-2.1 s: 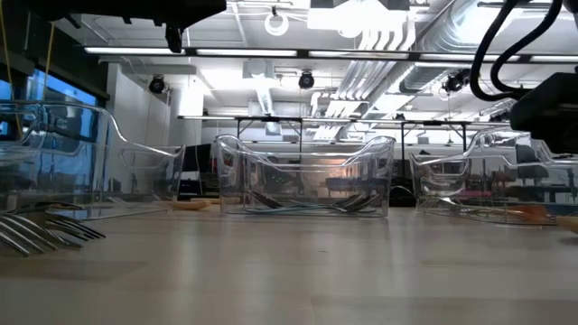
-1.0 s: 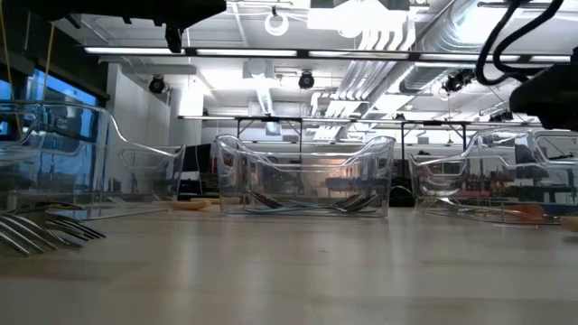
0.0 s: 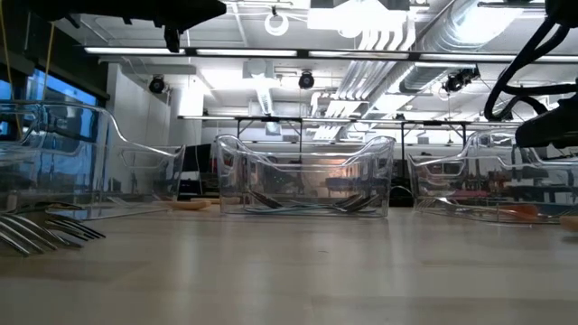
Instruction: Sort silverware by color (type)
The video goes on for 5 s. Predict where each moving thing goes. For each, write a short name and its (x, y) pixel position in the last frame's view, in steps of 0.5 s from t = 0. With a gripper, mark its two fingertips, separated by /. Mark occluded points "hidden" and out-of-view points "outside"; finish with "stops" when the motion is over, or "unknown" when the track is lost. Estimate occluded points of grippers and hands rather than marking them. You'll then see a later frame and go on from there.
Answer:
silver metal fork: hidden hidden hidden hidden (373, 52) (291, 23) (292, 20) (292, 20) (297, 96) (302, 172) (306, 192)
robot's left gripper: (227, 9)/(227, 9) (227, 9)/(227, 9) (227, 9)/(227, 9) (227, 14)/(227, 14) (227, 3)/(227, 3) outside outside outside outside outside outside
robot's right gripper: outside outside outside (573, 72)/(573, 72) (346, 50)/(346, 50) outside outside outside (290, 68)/(290, 68) (304, 169)/(304, 169) (308, 191)/(308, 191)

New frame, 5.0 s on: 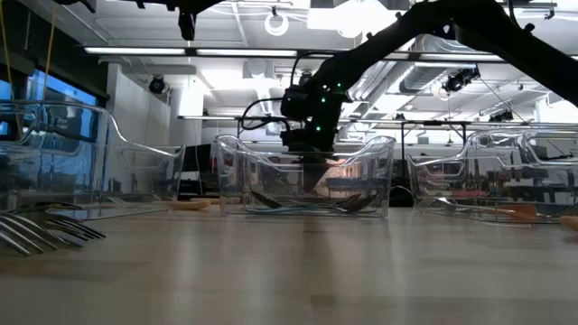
silver metal fork: (306, 192) (306, 200) stops
robot's left gripper: outside outside outside outside outside outside (239, 2)/(239, 2) (239, 5)/(239, 5) (239, 5)/(239, 5) (238, 9)/(239, 2) (238, 18)/outside
robot's right gripper: (308, 191)/(308, 191) (305, 191)/(308, 190) (302, 186)/(310, 186) (321, 121)/(326, 129) (358, 63)/(362, 79) (355, 12)/(353, 33) outside/(352, 9) (352, 3)/(352, 5) stops

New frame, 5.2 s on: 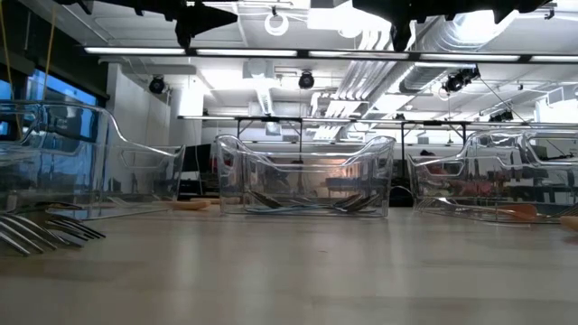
robot's left gripper: (238, 17)/outside outside outside outside outside outside outside outside outside outside outside
robot's right gripper: (353, 3)/(353, 3) (353, 5)/(353, 5) (353, 14)/(353, 14) (353, 22)/(353, 22) (353, 23)/(353, 23) stops

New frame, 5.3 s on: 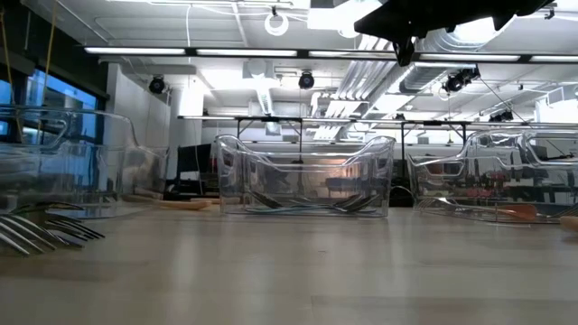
robot's right gripper: (354, 28)/(354, 28) (354, 30)/(354, 30) (354, 31)/(354, 31) (355, 33)/(355, 33) (355, 34)/(355, 34) (355, 34)/(355, 34) (356, 37)/(356, 37) stops

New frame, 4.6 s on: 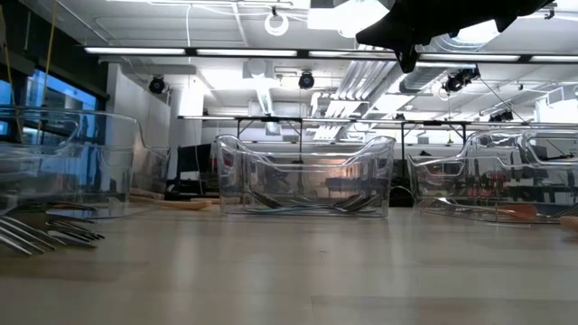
robot's left gripper: outside outside outside outside outside outside outside outside outside outside (201, 24)/(201, 24)
robot's right gripper: (357, 40)/(357, 40) (357, 40)/(357, 40) (359, 48)/(359, 48) (364, 59)/(364, 59) (366, 63)/(366, 63) (367, 67)/(367, 67) (368, 67)/(368, 67) (368, 67)/(368, 67) (368, 68)/(368, 68) (370, 71)/(370, 71) (358, 34)/(358, 34)

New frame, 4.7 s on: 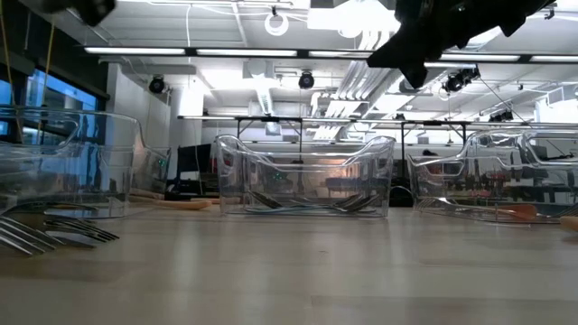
silver metal fork: hidden hidden (259, 39) (278, 32) (283, 29) (283, 30) (314, 42) (357, 49) (362, 64) (332, 122) (310, 169)
robot's left gripper: outside (224, 34)/(224, 34) (270, 29)/(270, 29) (288, 17)/(288, 17) (291, 18)/(291, 18) (291, 19)/(291, 18) (288, 27)/(289, 12) (235, 22)/(234, 14) (222, 7)/(222, 7) outside outside
robot's right gripper: (368, 64)/(368, 64) (353, 18)/(353, 18) (316, 17)/(316, 18) (286, 22)/(289, 46) (278, 28)/(282, 43) (280, 34)/(280, 35) (292, 41)/(292, 41) (364, 55)/(364, 55) (358, 43)/(358, 43) (326, 114)/(326, 114) (311, 172)/(311, 172)

